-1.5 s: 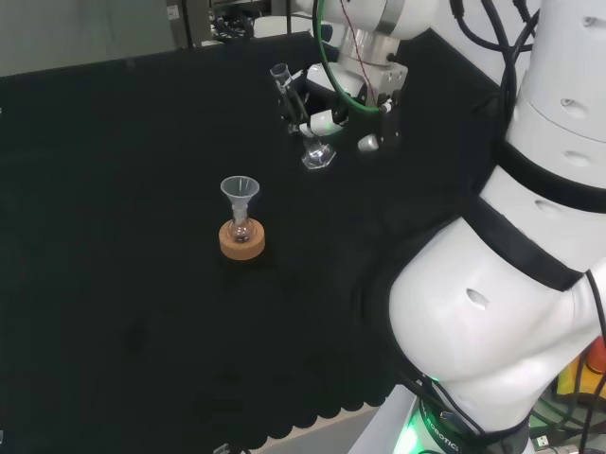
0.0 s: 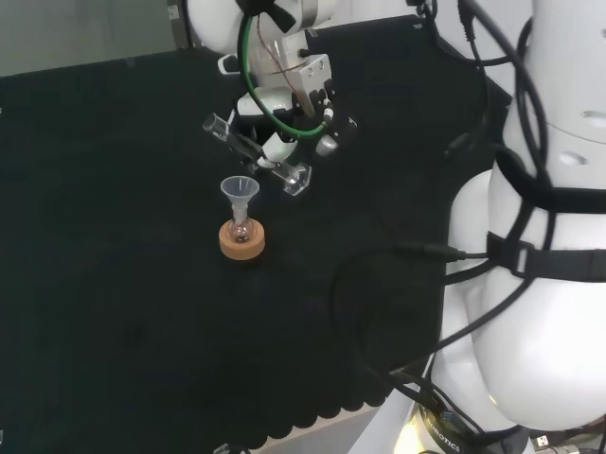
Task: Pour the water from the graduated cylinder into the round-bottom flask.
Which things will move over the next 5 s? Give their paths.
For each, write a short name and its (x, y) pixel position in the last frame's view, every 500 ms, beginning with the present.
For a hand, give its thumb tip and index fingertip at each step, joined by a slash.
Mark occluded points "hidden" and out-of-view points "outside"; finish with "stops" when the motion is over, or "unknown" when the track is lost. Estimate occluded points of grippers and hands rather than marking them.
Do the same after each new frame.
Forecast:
clear glass graduated cylinder: (255, 151) (295, 170) (326, 184) (319, 182) (313, 184) (311, 184) (311, 182) (310, 180) (309, 179) stops
black and white robot hand: (252, 167)/(237, 140) (293, 185)/(275, 162) (325, 198)/(304, 179) (319, 197)/(297, 178) (314, 198)/(291, 179) (312, 198)/(288, 178) (312, 196)/(287, 176) (311, 195)/(286, 176) (311, 194)/(285, 174) stops

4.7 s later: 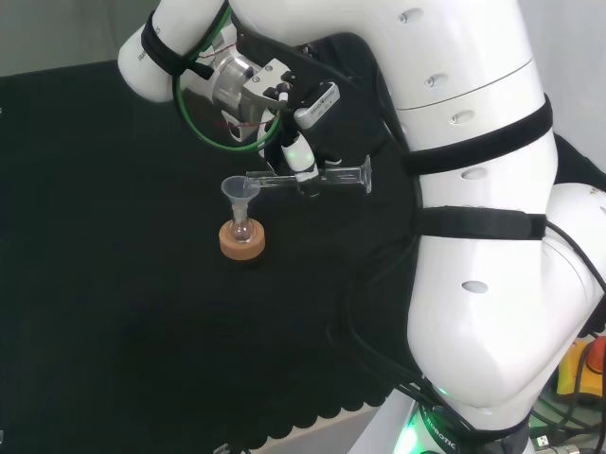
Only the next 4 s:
clear glass graduated cylinder: (308, 177) (304, 176) (302, 175) (301, 174) (299, 174) (297, 172) (296, 169) (298, 162) (297, 153)
black and white robot hand: (310, 193)/(284, 173) (306, 192)/(281, 172) (304, 190)/(278, 171) (303, 190)/(276, 170) (302, 189)/(275, 170) (299, 188)/(273, 169) (298, 185)/(273, 165) (299, 178)/(276, 158) (298, 169)/(277, 148)

